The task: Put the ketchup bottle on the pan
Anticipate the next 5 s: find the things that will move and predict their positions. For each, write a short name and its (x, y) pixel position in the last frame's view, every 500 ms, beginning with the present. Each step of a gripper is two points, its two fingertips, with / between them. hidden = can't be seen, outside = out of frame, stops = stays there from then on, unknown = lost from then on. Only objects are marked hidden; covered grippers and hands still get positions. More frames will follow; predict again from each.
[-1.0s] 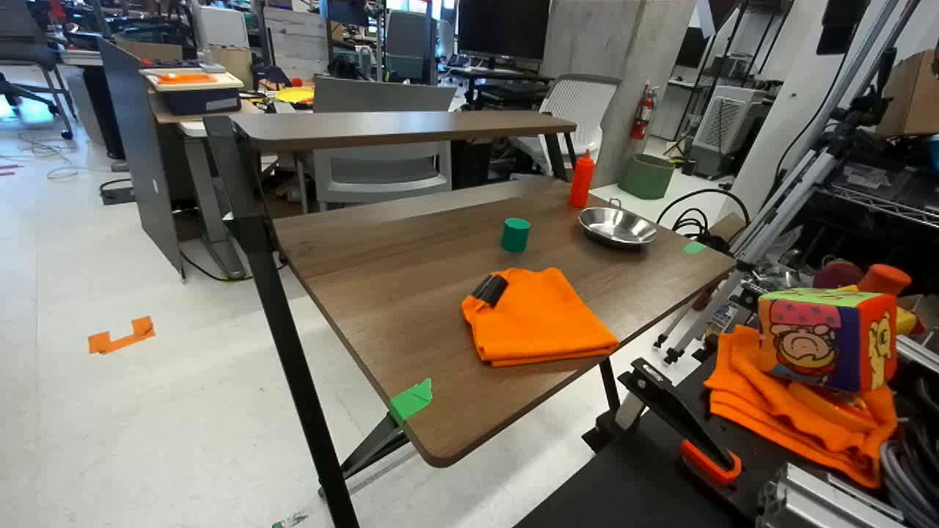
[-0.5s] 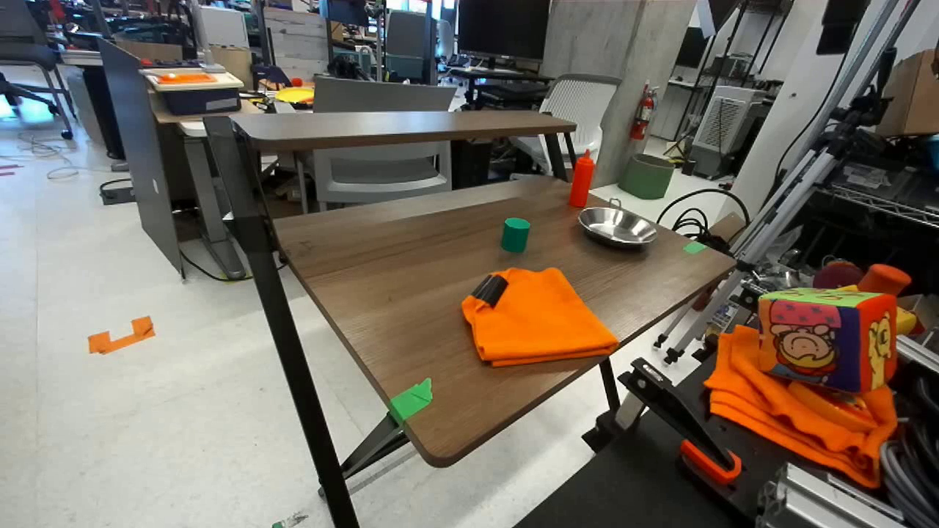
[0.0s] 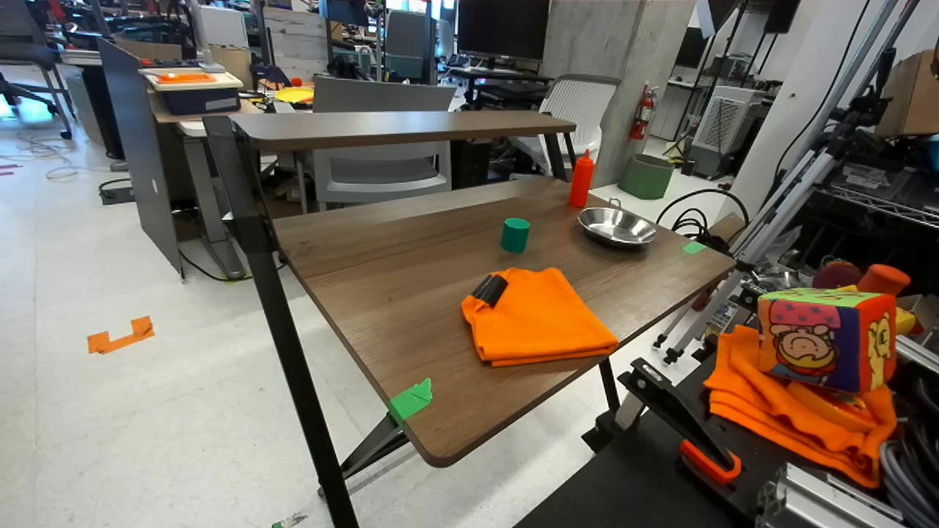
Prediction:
red ketchup bottle: (581, 180) (581, 180) (581, 180) (581, 180) (581, 180) (581, 180) (581, 178) (585, 165) (598, 143) (616, 158) (629, 194)
gripper: (778, 31)/(767, 2) (692, 55)/(660, 33) (648, 100)/(615, 88) (629, 124)/(596, 119) (618, 146)/(584, 146) (607, 160)/(573, 162) (592, 173)/(576, 174) (589, 142)/(575, 143) (604, 108)/(592, 107) (628, 146)/(615, 147) (643, 187)/(629, 189)

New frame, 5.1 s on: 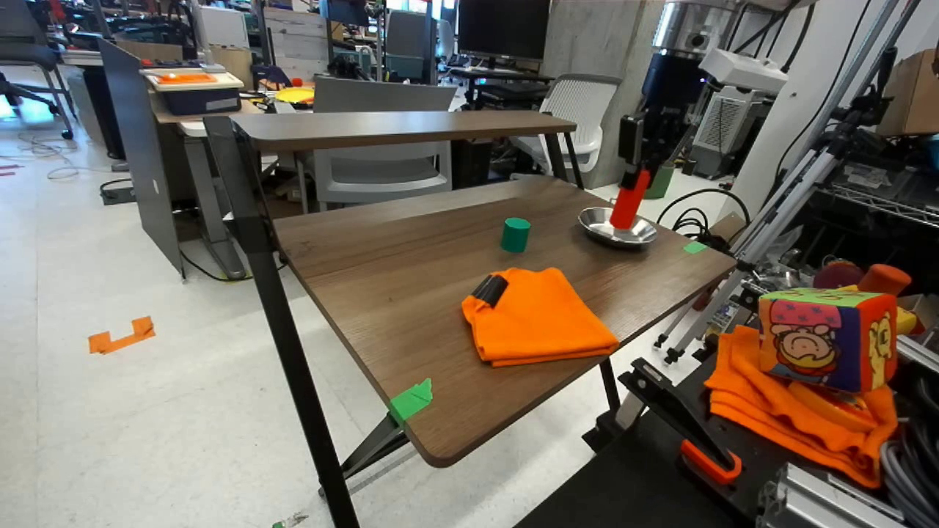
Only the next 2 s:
gripper: (643, 187)/(629, 189) (643, 185)/(627, 186) (650, 194)/(634, 196) (651, 197)/(630, 199) (655, 152)/(614, 153)

